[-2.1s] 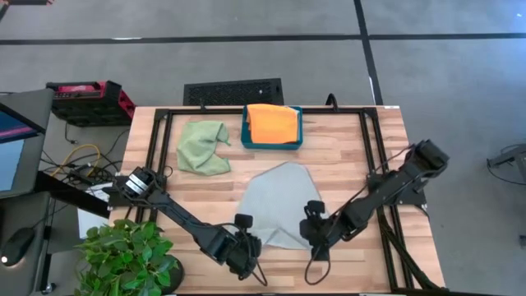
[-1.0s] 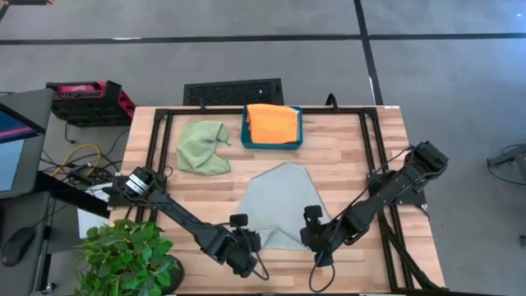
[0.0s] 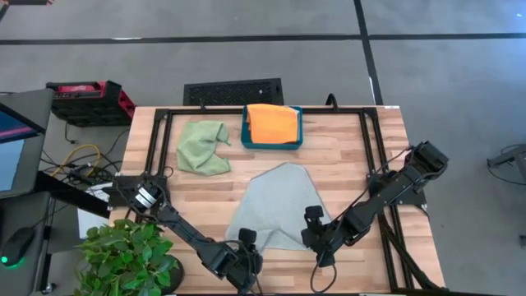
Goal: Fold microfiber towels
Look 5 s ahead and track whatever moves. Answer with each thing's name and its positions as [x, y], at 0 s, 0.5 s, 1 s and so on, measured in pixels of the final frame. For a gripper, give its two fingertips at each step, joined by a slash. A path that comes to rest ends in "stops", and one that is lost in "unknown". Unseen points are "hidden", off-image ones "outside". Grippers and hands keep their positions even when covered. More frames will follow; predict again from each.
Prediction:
robot's left gripper: [258, 251]/[256, 258] [258, 246]/[257, 253] [260, 238]/[259, 244] [259, 242]/[259, 247] [261, 252]/[261, 252] [260, 254]/[260, 255] [258, 252]/[258, 254] [260, 255]/[259, 258] [260, 256]/[260, 256] [263, 256]/[263, 256] [267, 255]/[267, 255]
robot's right gripper: [305, 243]/[303, 234] [305, 243]/[303, 234] [305, 243]/[303, 234] [304, 242]/[302, 233] [304, 242]/[302, 233] [304, 242]/[302, 233] [304, 242]/[302, 233] [304, 242]/[302, 233] [303, 243]/[301, 234] [288, 248]/[285, 239] [278, 253]/[275, 245]

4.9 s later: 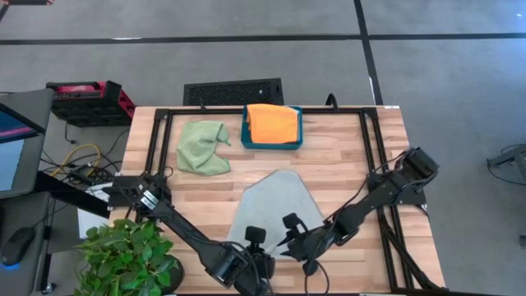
grey microfiber towel: [275, 219] [275, 219] [278, 216] [277, 215] [276, 215] [276, 215] [278, 216] [280, 208] [280, 187] [287, 177] [287, 206]
robot's left gripper: [267, 255]/[267, 255] [269, 252]/[269, 252] [264, 240]/[264, 240] [258, 231]/[258, 231] [251, 228]/[251, 228] [247, 236]/[247, 236] [240, 238]/[240, 238] [246, 213]/[246, 213] [246, 173]/[246, 173] [244, 176]/[244, 176] [242, 230]/[242, 230]
robot's right gripper: [281, 254]/[277, 245] [276, 251]/[273, 242] [287, 255]/[284, 246] [303, 250]/[301, 243] [314, 249]/[313, 242] [319, 233]/[319, 232] [321, 219]/[321, 219] [317, 192]/[317, 191] [322, 162]/[322, 162] [329, 163]/[329, 162] [330, 211]/[330, 210]

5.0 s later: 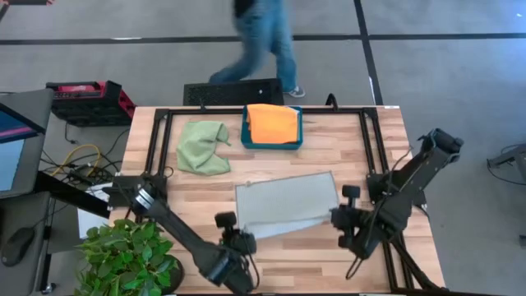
grey microfiber towel: [287, 206] [288, 222] [288, 223] [287, 215] [288, 208] stops
robot's left gripper: [242, 230]/[242, 230] [252, 261]/[252, 261] [253, 260]/[253, 260] [243, 223]/[243, 223] [247, 209]/[247, 210] [247, 203]/[247, 203] [246, 195]/[249, 198] [243, 205]/[247, 212] [247, 236]/[249, 245] [250, 231]/[250, 239] [245, 228]/[246, 236]
robot's right gripper: [330, 211]/[330, 210] [327, 245]/[327, 245] [328, 245]/[328, 245] [329, 212]/[329, 212] [327, 190]/[327, 190] [328, 187]/[328, 186] [326, 184]/[328, 180] [327, 191]/[329, 182] [323, 224]/[322, 214] [323, 227]/[322, 217] [323, 228]/[322, 219]

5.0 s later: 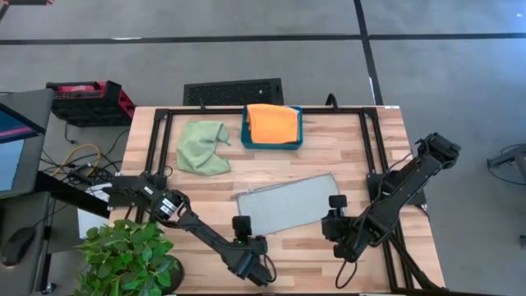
grey microfiber towel: [288, 205] [288, 202] [277, 209] [293, 206] [300, 205] stops
robot's left gripper: [245, 228]/[246, 236] [240, 225]/[240, 225] [234, 228]/[234, 228] [268, 201]/[268, 201] [306, 186]/[306, 186] [315, 190]/[315, 190] [316, 193]/[315, 197] [305, 195]/[303, 204] [271, 212]/[270, 221] [246, 204]/[248, 213] [234, 193]/[237, 200]
robot's right gripper: [323, 228]/[322, 219] [326, 228]/[326, 218] [330, 228]/[330, 218] [334, 224]/[333, 214] [335, 223]/[334, 212] [335, 223]/[334, 212] [335, 223]/[334, 212] [336, 222]/[335, 211] [332, 228]/[330, 219] [330, 226]/[329, 216] [322, 216]/[322, 207]

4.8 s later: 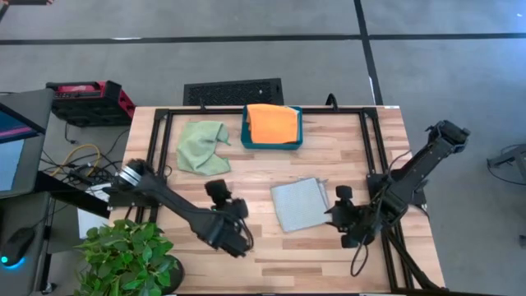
grey microfiber towel: [301, 204] [301, 204] [301, 204] [301, 204] [301, 204] [301, 204] [301, 204] [299, 203] [296, 201] [283, 195] [275, 191]
robot's left gripper: [231, 191]/[234, 199] [249, 202]/[251, 210] [253, 194]/[256, 201] [254, 196]/[256, 203] [254, 192]/[257, 200] [254, 192]/[257, 199] [256, 192]/[259, 199] [256, 192]/[259, 199] [272, 207]/[272, 214] [278, 208]/[278, 216] [279, 200]/[282, 207]
robot's right gripper: [326, 222]/[324, 213] [319, 212]/[319, 203] [316, 204]/[316, 194] [320, 218]/[319, 209] [323, 224]/[320, 216] [325, 226]/[322, 217] [331, 223]/[326, 212] [329, 220]/[324, 210] [322, 211]/[321, 210] [304, 195]/[304, 194] [292, 182]/[292, 182]

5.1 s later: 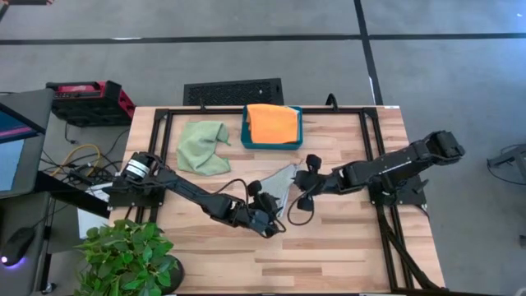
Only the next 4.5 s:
grey microfiber towel: [274, 191] [273, 188] [274, 186] [275, 184] [275, 182] [274, 182] [273, 181] [272, 179] [273, 174] [274, 151]
robot's left gripper: [280, 198]/[283, 206] [278, 187]/[283, 194] [282, 188]/[286, 194] [284, 189]/[289, 195] [284, 197]/[289, 203] [278, 204]/[282, 210] [275, 204]/[278, 207] [274, 203]/[274, 203] [262, 181]/[262, 181] [254, 146]/[254, 146]
robot's right gripper: [291, 181]/[291, 180] [289, 178]/[289, 177] [289, 177]/[289, 176] [289, 177]/[289, 176] [289, 177]/[289, 176] [289, 173]/[289, 173] [289, 170]/[289, 169] [292, 171]/[292, 170] [295, 174]/[295, 173] [299, 143]/[299, 143]

